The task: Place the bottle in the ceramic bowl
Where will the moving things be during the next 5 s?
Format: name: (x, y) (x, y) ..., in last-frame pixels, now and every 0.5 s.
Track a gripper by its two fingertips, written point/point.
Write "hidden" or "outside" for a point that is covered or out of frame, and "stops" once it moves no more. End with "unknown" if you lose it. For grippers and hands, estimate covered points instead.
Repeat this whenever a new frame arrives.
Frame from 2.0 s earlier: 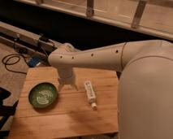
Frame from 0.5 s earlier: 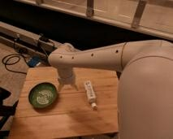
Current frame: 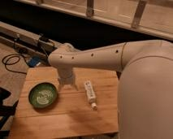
robot's right gripper: (60, 91)/(77, 89) (65, 88)/(82, 84) (75, 83)/(91, 80) (79, 81)/(95, 78) (80, 84)/(95, 81) (81, 87)/(96, 83) (81, 90)/(95, 87) (82, 91)/(96, 88) (86, 93)/(99, 91) (82, 96)/(95, 94) (87, 95)/(91, 95)

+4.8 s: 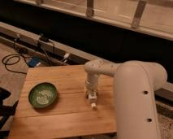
white labeled bottle: (92, 95) (91, 95) (79, 89) (68, 82) (57, 82) (58, 82) (53, 84) (45, 87) (44, 88) stops
robot's right gripper: (85, 96)/(92, 95) (88, 95)/(89, 94) (82, 87)/(83, 87) (69, 75)/(70, 75) (56, 82)/(57, 81) (56, 82)/(57, 81) (52, 82)/(53, 82) (43, 88)/(44, 87) (41, 90)/(42, 89) stops

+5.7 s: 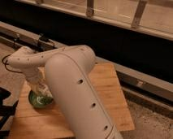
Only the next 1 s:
robot's right gripper: (40, 91)/(43, 88) (36, 96)/(47, 83) (35, 97)/(47, 82)

